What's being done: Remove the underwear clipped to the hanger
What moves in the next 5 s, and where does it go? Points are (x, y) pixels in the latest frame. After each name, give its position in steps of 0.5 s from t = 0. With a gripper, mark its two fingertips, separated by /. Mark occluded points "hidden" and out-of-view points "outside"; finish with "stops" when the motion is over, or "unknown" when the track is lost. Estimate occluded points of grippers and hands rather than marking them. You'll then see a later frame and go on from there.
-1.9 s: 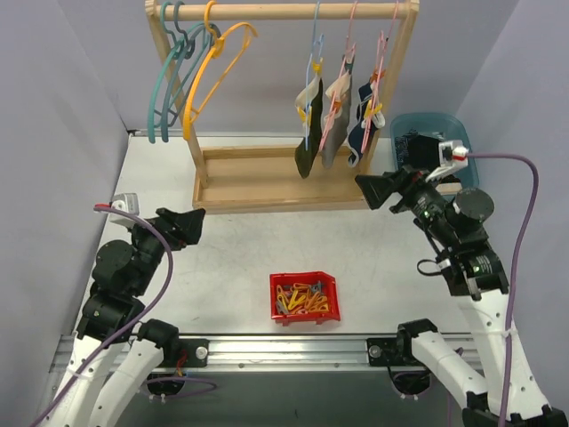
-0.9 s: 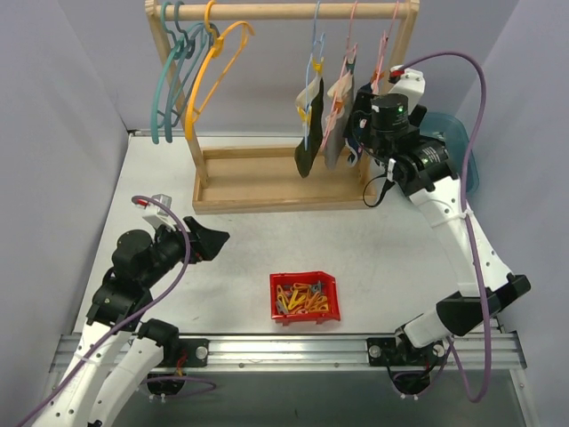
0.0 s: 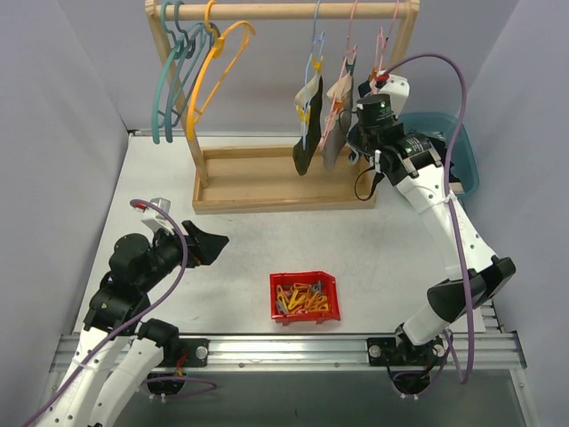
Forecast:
pink wire hanger: (377, 74) (378, 74) (366, 69) (354, 62) (353, 61) (352, 59) (346, 56) (365, 56) (387, 65) (398, 97) (405, 148)
navy underwear with white trim: (361, 123) (361, 124) (355, 116) (351, 109) (348, 105) (343, 101) (338, 99) (356, 105) (370, 124) (373, 157) (388, 201)
orange clothespin: (374, 75) (377, 77) (366, 69) (352, 62) (349, 49) (346, 45) (340, 46) (359, 51) (377, 68) (378, 104) (382, 155)
yellow clothespin: hidden hidden hidden (355, 94) (354, 91) (352, 91) (350, 91) (368, 92) (388, 106) (400, 149) (415, 204)
robot's left gripper: (205, 238)/(227, 237) (205, 238)/(227, 238) (205, 239)/(227, 238) (204, 237)/(226, 236) (202, 239)/(225, 238) (202, 240)/(224, 239) (203, 239)/(225, 238) (204, 238)/(226, 237) (207, 238)/(229, 236) (212, 235)/(234, 233) (212, 227)/(233, 228)
robot's right gripper: (362, 135)/(368, 137) (367, 138)/(371, 138) (364, 133)/(368, 133) (357, 127)/(361, 127) (356, 116)/(360, 115) (353, 112)/(357, 111) (350, 111)/(354, 111) (364, 108)/(368, 108) (383, 118)/(388, 118) (401, 168)/(405, 168) (442, 232)/(446, 231)

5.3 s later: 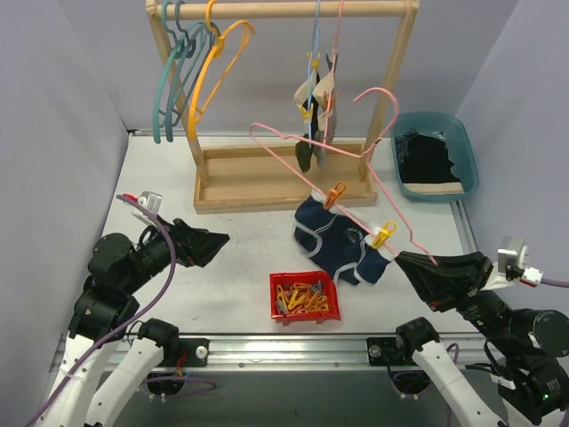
pink wire hanger: (347, 175) (303, 181) (301, 160) (286, 178) (276, 194) (273, 207) (272, 216) (272, 215) (290, 201) (300, 197) (303, 201)
navy underwear with white trim: (341, 240) (313, 243) (304, 225) (294, 231) (287, 239) (284, 250) (283, 257) (284, 258) (287, 243) stops
orange clothespin: (333, 196) (292, 205) (290, 181) (272, 198) (260, 212) (257, 219) (254, 225) (249, 229) (266, 211) hidden hidden
yellow clothespin: (383, 235) (340, 227) (330, 200) (309, 214) (295, 222) hidden hidden (274, 238) (283, 220) (288, 214) (288, 220)
robot's left gripper: (208, 230)/(228, 234) (210, 237)/(225, 245) (224, 218)/(239, 224) (243, 218)/(258, 220) (249, 221)/(267, 219) (254, 236)/(274, 233) (261, 229)/(287, 235) (245, 225)/(273, 235) (226, 224)/(255, 230) (242, 234)/(270, 235) (271, 209)/(299, 200)
robot's right gripper: (399, 254)/(402, 251) (359, 239)/(361, 237) (344, 214)/(347, 212) (334, 218)/(337, 216) (315, 250)/(317, 248) (312, 250)/(315, 248) (310, 252)/(312, 250) (310, 254)/(312, 252) (326, 243)/(329, 241) (332, 244)/(335, 242) (331, 248)/(333, 247)

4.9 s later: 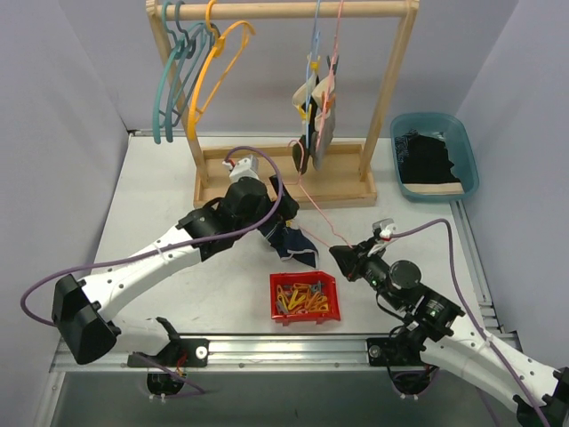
pink wire hanger: (302, 201) (304, 199) (302, 196) (295, 197) (289, 205) (299, 208) (301, 209) (299, 210) (297, 211) stops
navy underwear with white trim: (288, 239) (290, 238) (287, 235) (280, 232) (278, 234) (281, 235) (278, 236) (278, 238) (277, 239) stops
orange clothespin: hidden hidden hidden (265, 191) hidden (261, 203) (261, 197) hidden hidden hidden hidden
yellow clothespin: (288, 220) hidden hidden hidden (268, 221) (276, 220) hidden hidden hidden hidden hidden
robot's left gripper: (269, 214)/(297, 205) (272, 219)/(302, 211) (270, 216)/(298, 208) (250, 212)/(277, 202) (221, 214)/(247, 202) (239, 219)/(267, 210) (264, 212)/(294, 204) (258, 219)/(288, 210) (258, 224)/(288, 216) (262, 222)/(291, 214) (272, 221)/(281, 219)
robot's right gripper: (331, 248)/(334, 247) (330, 246)/(334, 245) (329, 244)/(332, 243) (315, 248)/(317, 248) (319, 257)/(321, 257) (329, 256)/(330, 257) (325, 257)/(325, 259) stops

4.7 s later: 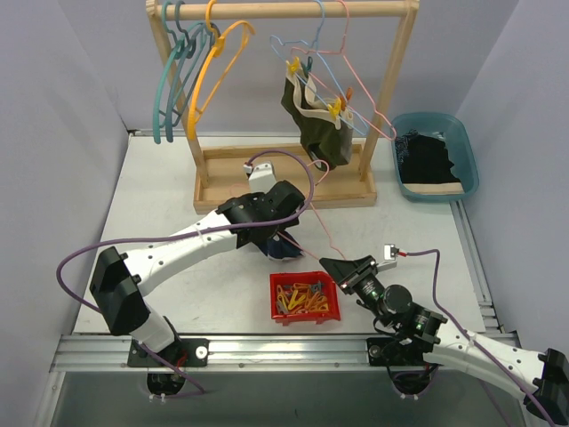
pink wire hanger: (296, 212) (292, 213) (288, 214) (290, 205) (297, 197) (303, 192) (305, 199) (309, 202) (315, 197) (296, 210) (287, 219)
orange clothespin: hidden hidden hidden hidden (262, 184) (266, 182) (273, 194) (279, 199) (281, 193) hidden hidden
yellow clothespin: hidden (276, 235) (273, 237) hidden (278, 211) (286, 216) (299, 227) (298, 227) (290, 211) (272, 226) (262, 235)
robot's left gripper: (266, 221)/(289, 215) (271, 219)/(277, 218) (268, 223)/(274, 222) (272, 213)/(278, 212) (275, 208)/(280, 207) (288, 206)/(292, 206) (289, 221)/(292, 221) (278, 219)/(295, 221) (266, 231)/(286, 232) (244, 209)/(271, 205) (238, 217)/(268, 210)
robot's right gripper: (321, 259)/(322, 260) (323, 260)/(324, 261) (325, 259)/(326, 260) (324, 251)/(325, 252) (318, 250)/(320, 251) (318, 250)/(320, 250) (319, 251)/(321, 251) (326, 257)/(329, 257) (333, 253)/(335, 253) (326, 264)/(328, 263) (317, 269)/(319, 269)

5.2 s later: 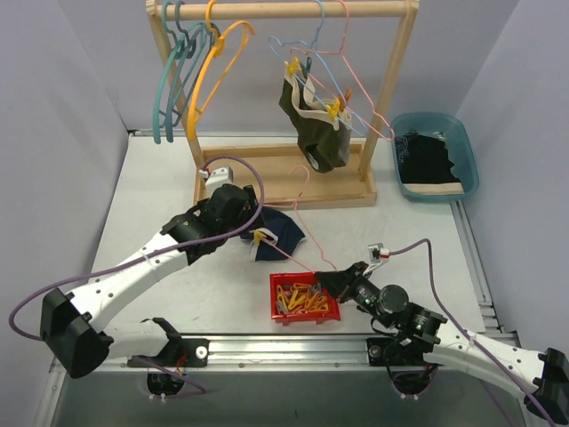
pink wire hanger: (284, 222) (285, 209) (278, 216) (277, 218) (277, 221) (277, 221) (277, 219) (281, 209) (282, 208) (283, 206) (286, 205)
navy underwear with white trim: (273, 234) (260, 238) (253, 245) (250, 248) (250, 249) (250, 249) (250, 249) (250, 242) (250, 241) stops
orange clothespin: hidden hidden (233, 224) (234, 223) (236, 227) (238, 227) (239, 225) (238, 214) (240, 212) hidden hidden
yellow clothespin: (259, 238) hidden (240, 233) (242, 233) (245, 237) (247, 237) (246, 234) (245, 225) (247, 222) stops
robot's left gripper: (231, 223)/(260, 215) (220, 228)/(250, 218) (214, 222)/(242, 207) (218, 216)/(242, 204) (225, 217)/(243, 208) (223, 223)/(250, 211) (221, 223)/(249, 210) (226, 207)/(254, 195) (226, 205)/(255, 193) (229, 203)/(251, 194) (232, 200)/(246, 193)

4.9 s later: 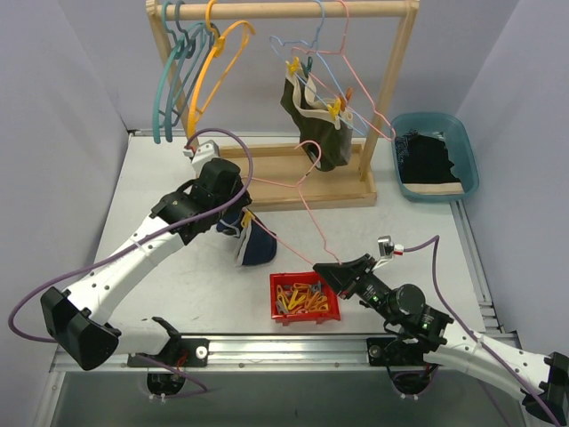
pink wire hanger: (285, 206) (292, 204) (305, 203) (328, 198) (330, 203) (332, 199) (311, 204) (295, 208) (284, 223) (279, 231) (272, 238)
navy underwear with white trim: (247, 236) (250, 246) stops
orange clothespin: hidden (238, 205) (242, 212) (305, 274) (304, 289) stops
yellow clothespin: (246, 218) (262, 221) (280, 214) (302, 207) (301, 213) (301, 206) (265, 219) (250, 235) (246, 253) (239, 263) (236, 266)
robot's left gripper: (232, 200)/(247, 193) (234, 205)/(235, 205) (238, 210)/(239, 210) (303, 266)/(304, 266) (296, 273)/(320, 285) (270, 239)/(298, 251) (247, 222)/(267, 239) (244, 234)/(257, 265) (244, 239)/(254, 273) (249, 246)/(251, 280) (249, 270)/(249, 271)
robot's right gripper: (314, 265)/(315, 264) (321, 261)/(323, 261) (330, 257)/(332, 257) (350, 254)/(353, 254) (352, 259)/(354, 259) (356, 258)/(358, 259) (352, 265)/(353, 264) (352, 271)/(353, 269) (353, 282)/(353, 279) (351, 287)/(351, 284) (351, 287)/(351, 284)

